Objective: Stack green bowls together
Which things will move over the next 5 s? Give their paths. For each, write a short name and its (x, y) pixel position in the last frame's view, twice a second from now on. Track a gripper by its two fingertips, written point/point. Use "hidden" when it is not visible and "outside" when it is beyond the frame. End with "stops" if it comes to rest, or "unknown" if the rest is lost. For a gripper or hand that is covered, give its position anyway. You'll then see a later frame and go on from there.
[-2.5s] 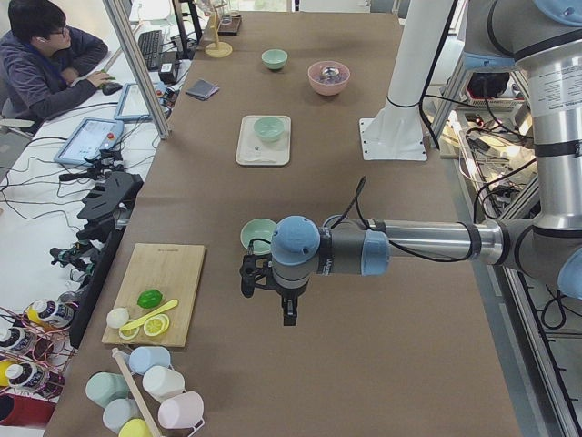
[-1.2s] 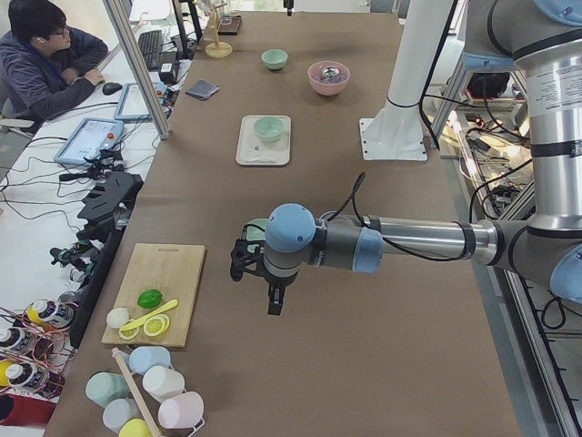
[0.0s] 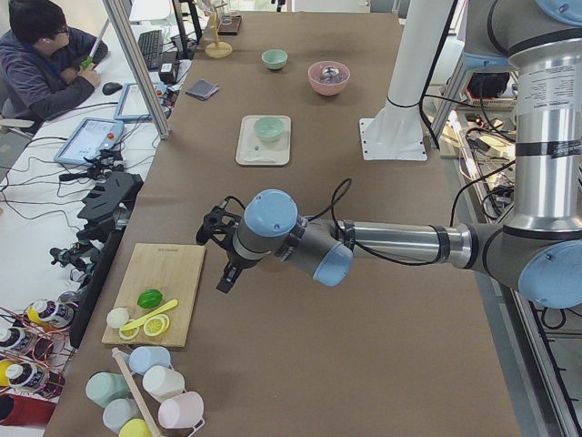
green bowl: hidden (259, 237) (259, 237) (259, 237) (259, 237) (259, 237) (259, 237) (259, 235) (256, 222) (248, 184) (249, 153)
robot's left gripper: (224, 284)/(240, 254) (227, 271)/(239, 241) (238, 263)/(244, 237) (243, 257)/(250, 235) (246, 260)/(253, 242) (252, 263)/(257, 249) (254, 260)/(258, 248) (256, 255)/(257, 252) (252, 243)/(253, 242) (240, 205)/(240, 204) (244, 160)/(245, 159)
robot's right gripper: (283, 20)/(278, 13) (279, 35)/(276, 28) (278, 45)/(277, 36) (279, 46)/(278, 37) stops

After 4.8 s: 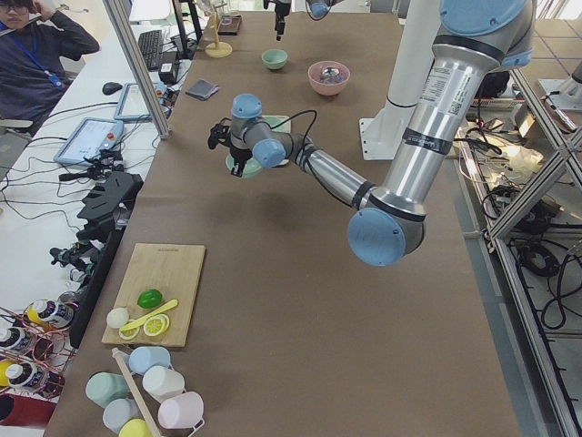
green bowl: (244, 161) (257, 140) (269, 121) (267, 118) (267, 119) (267, 122) stops
robot's left gripper: (239, 175)/(240, 175) (255, 143)/(255, 142) (270, 132)/(270, 131) (269, 129)/(269, 128) (266, 132)/(266, 132) (266, 135)/(266, 134) stops

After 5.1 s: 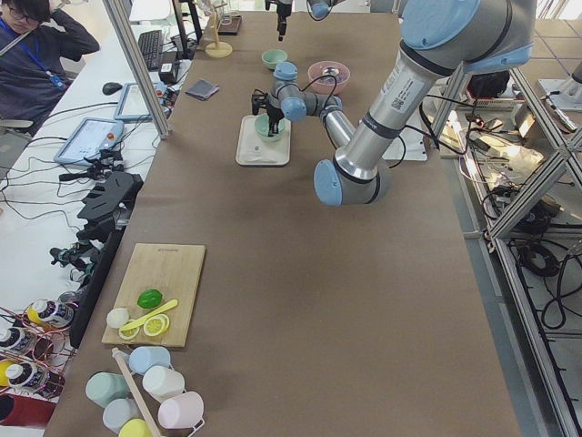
robot's left gripper: (270, 137)/(270, 137) (270, 137)/(270, 136) (271, 138)/(270, 128) (268, 133)/(268, 115) (248, 168)/(255, 150) (246, 246)/(251, 224) (248, 259)/(253, 237) stops
robot's right gripper: (284, 48)/(283, 39) (284, 48)/(283, 39) (284, 48)/(283, 39) (284, 48)/(283, 39) (286, 50)/(285, 41) (281, 53)/(280, 45) (279, 55)/(279, 48) (280, 55)/(280, 49) (280, 58)/(281, 53) stops

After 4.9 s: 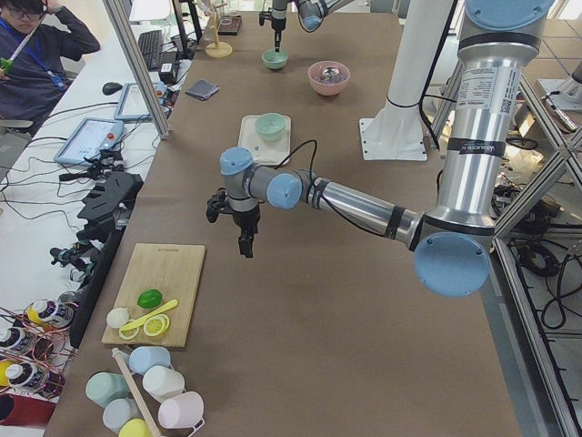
green bowl: (275, 59) (275, 60) (275, 60) (273, 62) (266, 69) (260, 77) (259, 86) (262, 96) (264, 103) (267, 110) (269, 116)
robot's left gripper: (249, 257)/(255, 235) (250, 258)/(255, 236) (250, 258)/(255, 236) (250, 258)/(255, 236) (253, 257)/(258, 235) (254, 259)/(257, 235) (242, 284)/(250, 256) (243, 295)/(252, 267) (246, 300)/(255, 271) stops
robot's right gripper: (282, 58)/(282, 56) (280, 59)/(281, 57) (280, 59)/(280, 57) (279, 58)/(279, 57) (272, 58)/(272, 58) (265, 69)/(265, 69) (267, 85)/(267, 84) (274, 97)/(275, 97) (280, 105)/(281, 105) (278, 109)/(278, 108) (278, 112)/(279, 112)

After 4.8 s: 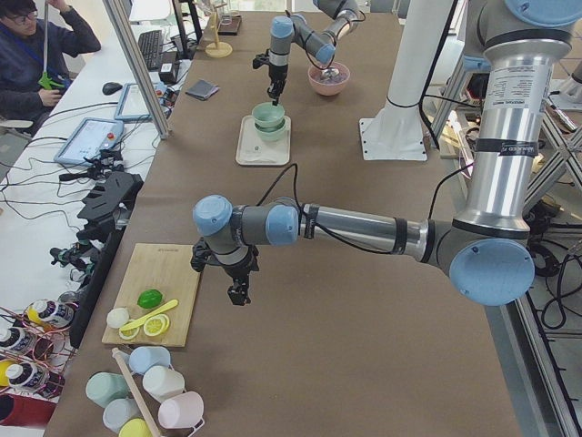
robot's left gripper: (247, 301)/(256, 272) (247, 301)/(256, 272) (247, 301)/(256, 272) (248, 302)/(256, 272) (248, 302)/(257, 273) (248, 302)/(257, 273) (248, 302)/(257, 273) (249, 302)/(257, 273) (249, 306)/(257, 276) (247, 324)/(256, 290) (259, 334)/(267, 299)
robot's right gripper: (278, 111)/(278, 110) (279, 113)/(279, 113) (280, 115)/(280, 114) (281, 116)/(281, 115) (280, 116)/(280, 116) (279, 117)/(279, 117) (277, 119)/(280, 116) (269, 112)/(275, 102) (262, 76)/(263, 66) (274, 29)/(273, 21) (305, 12)/(303, 4)

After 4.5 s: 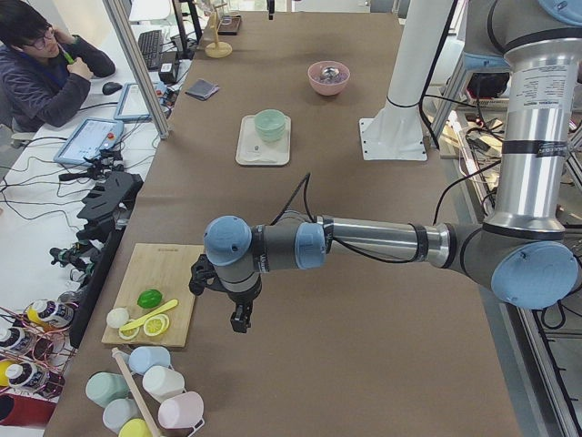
robot's left gripper: (247, 324)/(256, 290) (260, 335)/(268, 299) (270, 335)/(274, 299) (270, 325)/(274, 292) (267, 316)/(272, 283) (270, 319)/(275, 286) (272, 321)/(277, 288) (274, 324)/(278, 290) (272, 330)/(277, 297) (279, 336)/(282, 302) (288, 340)/(290, 306)
robot's right gripper: (276, 28)/(274, 19) (306, 12)/(304, 4) (310, 14)/(308, 6) (309, 14)/(307, 7) (309, 15)/(308, 8) (309, 15)/(308, 9) (309, 16)/(307, 10) (308, 17)/(306, 11) stops

